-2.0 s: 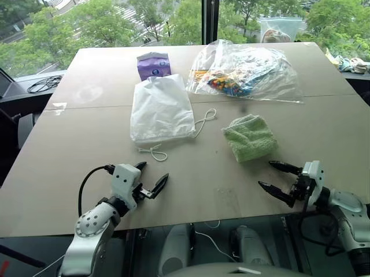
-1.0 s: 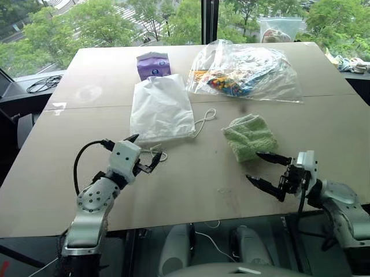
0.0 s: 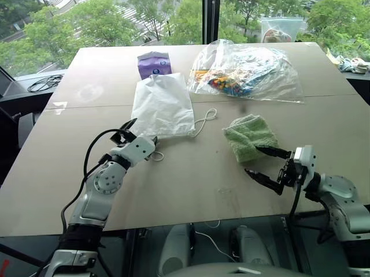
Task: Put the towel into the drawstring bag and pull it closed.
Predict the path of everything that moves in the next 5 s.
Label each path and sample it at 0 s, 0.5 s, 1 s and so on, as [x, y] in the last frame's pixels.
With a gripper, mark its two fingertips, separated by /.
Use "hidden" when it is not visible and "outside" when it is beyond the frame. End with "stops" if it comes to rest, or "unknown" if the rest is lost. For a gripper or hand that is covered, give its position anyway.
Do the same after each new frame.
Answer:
white drawstring bag: [163, 107] [163, 107] [163, 106] [164, 106] [164, 107] [166, 108] [171, 105] [179, 102] [189, 100] [187, 97] [186, 96]
green towel: [250, 137] [250, 137] [249, 136] [248, 134] [247, 129] [244, 130] [240, 132] [216, 151] [202, 147] [193, 128] [193, 121]
left gripper: [137, 118]/[157, 137] [144, 116]/[157, 131] [150, 117]/[156, 125] [153, 119]/[156, 123] [154, 120]/[156, 123] [156, 118]/[158, 120] [160, 110]/[162, 113] [167, 105]/[168, 107] [175, 105]/[177, 107] [176, 110]/[177, 112] [177, 113]/[178, 115]
right gripper: [255, 147]/[244, 168] [258, 140]/[244, 161] [260, 135]/[245, 154] [261, 129]/[246, 147] [257, 128]/[246, 139] [250, 134]/[244, 139] [245, 138]/[243, 142] [229, 151]/[226, 157] [216, 149]/[213, 153] [204, 130]/[201, 134] [199, 119]/[197, 121]

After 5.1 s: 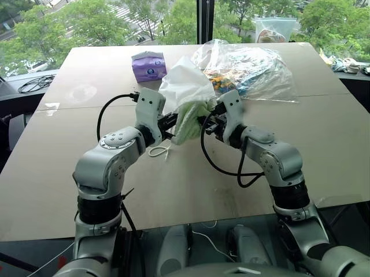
white drawstring bag: [186, 96] [189, 96] [197, 100] [199, 102] [197, 100] [196, 98] [198, 98] [187, 103] [196, 104] [197, 112] [197, 120]
green towel: [194, 120] [195, 121] [202, 129] [202, 136] [207, 131] [210, 120] [206, 112] [201, 110] [202, 111] [199, 114] [197, 118]
left gripper: [177, 114]/[179, 116] [180, 114]/[181, 117] [184, 115]/[185, 117] [186, 114]/[187, 116] [188, 113]/[189, 115] [190, 115]/[192, 117] [193, 117]/[194, 119] [198, 112]/[199, 114] [202, 108]/[204, 110] [200, 107]/[202, 109] [193, 102]/[194, 105]
right gripper: [199, 117]/[197, 119] [201, 118]/[199, 120] [214, 127]/[211, 132] [214, 134]/[211, 139] [220, 129]/[217, 134] [220, 119]/[218, 122] [212, 109]/[210, 112] [205, 113]/[203, 116] [209, 109]/[205, 115] [211, 110]/[198, 123] [216, 119]/[199, 133]

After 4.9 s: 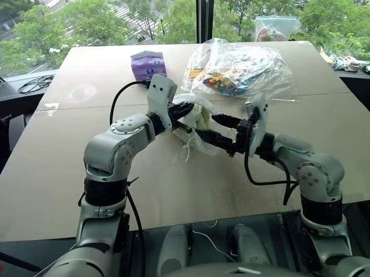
white drawstring bag: [197, 120] [199, 120] [200, 120] [199, 120] [189, 124] [188, 124] [190, 123] [190, 123] [188, 108] [187, 93] [187, 104]
green towel: [197, 118] [198, 119] [198, 120] [197, 121] [192, 129] [192, 130] [194, 129] [193, 128] [190, 112] [186, 94] [186, 106]
left gripper: [193, 103]/[194, 105] [193, 101]/[195, 103] [190, 98]/[195, 101] [184, 93]/[197, 99] [159, 129]/[173, 140] [162, 146]/[175, 160] [168, 146]/[181, 163] [173, 150]/[180, 161] [141, 137]/[143, 139] [70, 114]/[73, 114] [54, 117]/[65, 117]
right gripper: [212, 117]/[194, 130] [236, 131]/[220, 145] [238, 139]/[227, 149] [232, 138]/[231, 140] [233, 137]/[231, 139] [234, 136]/[232, 138] [235, 135]/[234, 138] [236, 135]/[234, 137] [256, 111]/[254, 113] [299, 83]/[296, 85] [304, 92]/[297, 96]

